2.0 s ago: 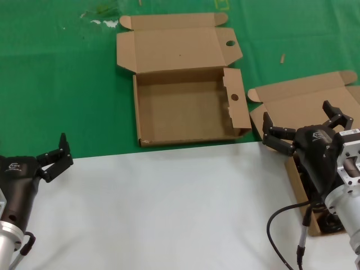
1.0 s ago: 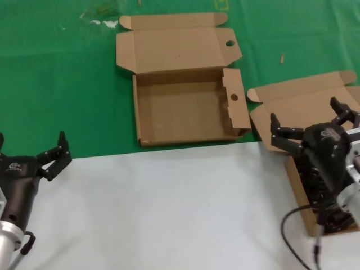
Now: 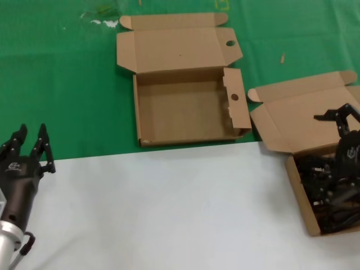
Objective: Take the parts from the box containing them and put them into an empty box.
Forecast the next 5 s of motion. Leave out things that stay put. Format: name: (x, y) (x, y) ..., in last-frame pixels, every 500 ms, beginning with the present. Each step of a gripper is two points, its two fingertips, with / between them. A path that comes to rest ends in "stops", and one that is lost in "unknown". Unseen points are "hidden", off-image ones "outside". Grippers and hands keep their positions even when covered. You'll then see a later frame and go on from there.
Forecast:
bundled black power cord: (343, 170) (343, 170) (343, 170) (343, 170) (342, 170) (330, 156) (286, 97) (228, 76) (197, 90) (195, 106) (199, 111)
robot's left gripper: (20, 127)/(43, 126) (29, 125)/(35, 125) stops
robot's right gripper: (303, 183)/(317, 121) (338, 203)/(326, 142) (344, 210)/(328, 157) (342, 206)/(330, 167) (336, 189)/(332, 174) (331, 175)/(329, 169) (295, 111)/(294, 105) (214, 67)/(213, 61) (181, 93)/(180, 88) (174, 104)/(174, 95) (169, 85)/(170, 57)

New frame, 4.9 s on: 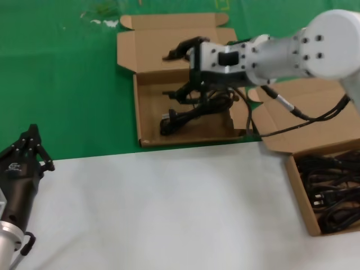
robot's left gripper: (30, 125)/(34, 125) (30, 125)/(34, 125) (28, 126)/(36, 125) (19, 127)/(44, 127) (8, 130)/(53, 129) outside/(60, 133) stops
robot's right gripper: (168, 91)/(168, 68) (175, 88)/(188, 44) (173, 96)/(197, 37) (174, 91)/(212, 36) (190, 87)/(238, 43) (218, 91)/(272, 62) (253, 107)/(310, 92) (266, 116)/(324, 105) stops

